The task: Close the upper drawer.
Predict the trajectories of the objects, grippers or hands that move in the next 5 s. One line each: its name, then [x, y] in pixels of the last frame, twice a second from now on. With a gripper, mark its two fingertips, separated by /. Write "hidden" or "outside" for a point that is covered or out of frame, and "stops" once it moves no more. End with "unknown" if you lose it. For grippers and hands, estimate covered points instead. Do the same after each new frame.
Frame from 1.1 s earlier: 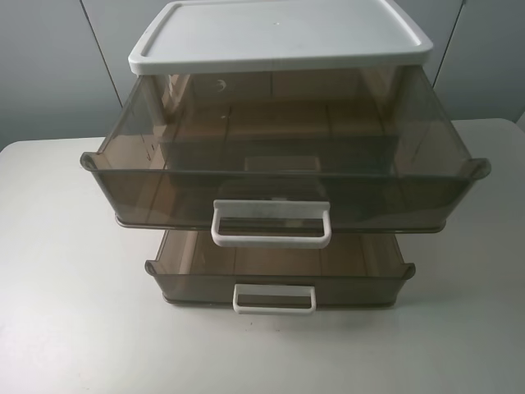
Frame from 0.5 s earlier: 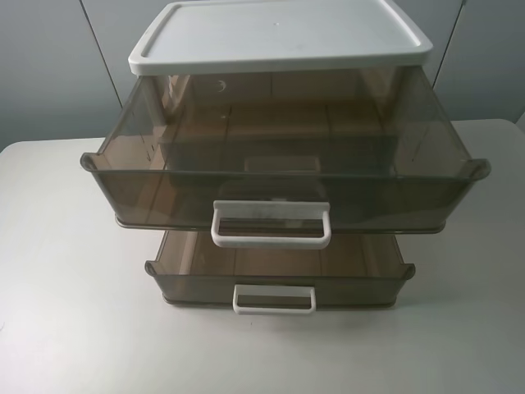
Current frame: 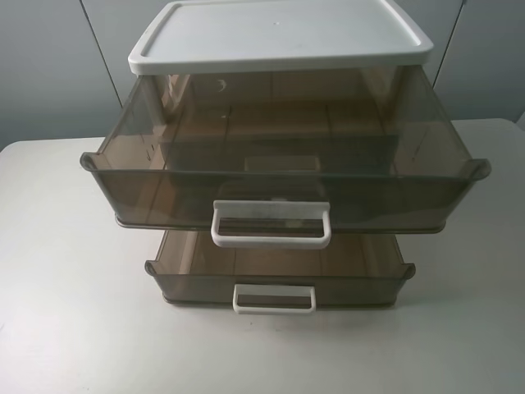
translucent brown drawer with white handle: [280, 144] [280, 144] [280, 144] [280, 144] [280, 144] [280, 132] [280, 116] [279, 99] [279, 83] [279, 77] [279, 77]
black robot gripper: outside outside [282, 220]/[311, 258] [167, 357]/[204, 369] [135, 392]/[176, 392] [173, 365]/[210, 372] [225, 321]/[256, 339] [231, 272]/[260, 288] [238, 223]/[263, 237] outside outside

